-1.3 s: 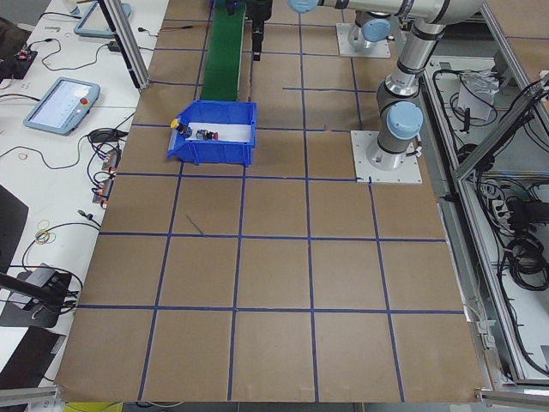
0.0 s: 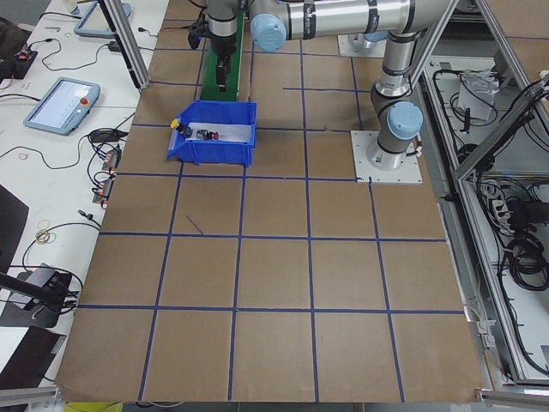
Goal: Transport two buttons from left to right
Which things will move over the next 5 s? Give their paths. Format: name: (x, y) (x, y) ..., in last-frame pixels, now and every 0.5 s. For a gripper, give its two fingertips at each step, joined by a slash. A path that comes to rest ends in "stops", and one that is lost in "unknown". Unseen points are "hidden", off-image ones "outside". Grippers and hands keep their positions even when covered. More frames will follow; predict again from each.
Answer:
robot's left gripper: (221, 93)/(225, 75) (183, 113)/(188, 95) (173, 123)/(175, 105) (188, 128)/(188, 110) (188, 126)/(189, 108) (185, 130)/(188, 112) (178, 133)/(182, 115) (174, 132)/(178, 114) (173, 134)/(178, 116) (173, 135)/(177, 118) (173, 133)/(176, 121)

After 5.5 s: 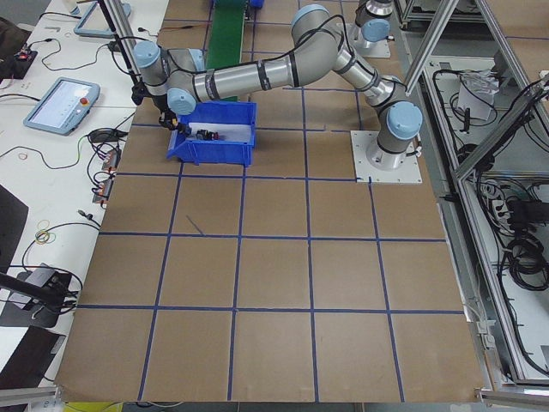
yellow push button: (180, 126) (190, 105) (199, 83) (209, 62) (209, 66) (208, 71) (206, 76) (205, 77) (204, 78) (207, 78) (210, 77)
robot's left gripper: (172, 128)/(174, 120) (180, 105)/(182, 97) (193, 73)/(195, 66) (202, 60)/(203, 53) (205, 68)/(206, 61) (201, 69)/(202, 62) (199, 73)/(201, 66) (197, 75)/(199, 68) (197, 75)/(199, 68) (201, 73)/(202, 67) (204, 74)/(206, 68)

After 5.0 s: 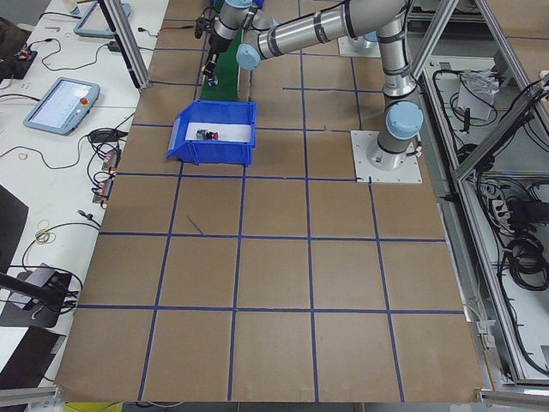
robot's left gripper: (205, 75)/(206, 68) (206, 79)/(207, 73) (206, 80)/(207, 74) (206, 81)/(208, 73) (205, 80)/(208, 66) (209, 83)/(212, 68) (210, 107)/(216, 92) (205, 132)/(212, 116) (204, 135)/(210, 118) (205, 134)/(208, 123) (211, 137)/(214, 126)

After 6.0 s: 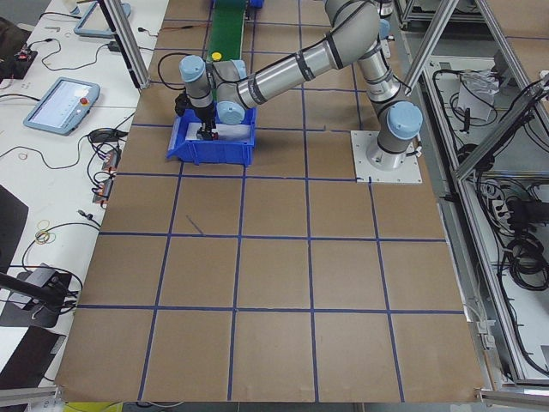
red push button: (207, 135) (204, 133) (202, 130) (203, 114) (203, 98) (204, 87) (205, 88) (208, 89) stops
robot's left gripper: (211, 140)/(214, 129) (210, 140)/(212, 131) (206, 134)/(207, 128) (204, 123)/(206, 117) (207, 106)/(209, 100) (208, 90)/(209, 85) (208, 91)/(209, 85) (211, 92)/(212, 87) (212, 94)/(213, 84) (210, 91)/(213, 74) (218, 94)/(220, 76)

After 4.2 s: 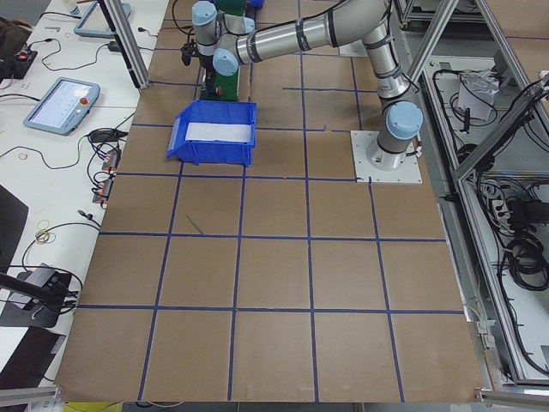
red push button: (211, 91) (211, 89) (212, 87) (212, 85) (213, 83) (213, 81) (213, 79) (214, 77) (214, 74) stops
robot's left gripper: (212, 94)/(213, 79) (210, 92)/(213, 76) (226, 93)/(228, 76) (236, 95)/(238, 78) (240, 93)/(242, 76) stops
robot's right gripper: outside outside outside outside outside outside outside outside (224, 1)/outside (223, 6)/outside (220, 16)/(222, 5)

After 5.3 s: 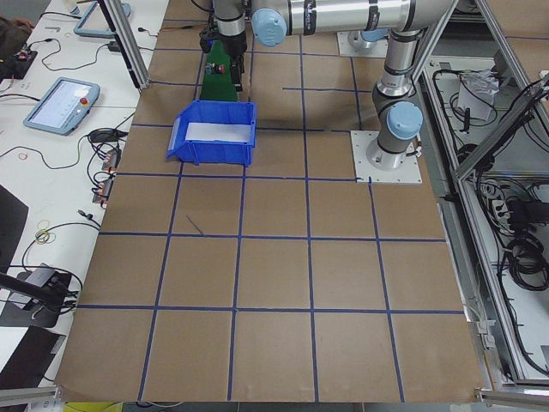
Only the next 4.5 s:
red push button: (214, 69) (215, 67) (215, 65) (215, 63) (216, 60) (216, 58) (216, 56) stops
robot's right gripper: (221, 24)/(222, 13) (222, 27)/(223, 17) (222, 23)/(222, 18) (218, 5)/(219, 0) outside outside outside outside stops

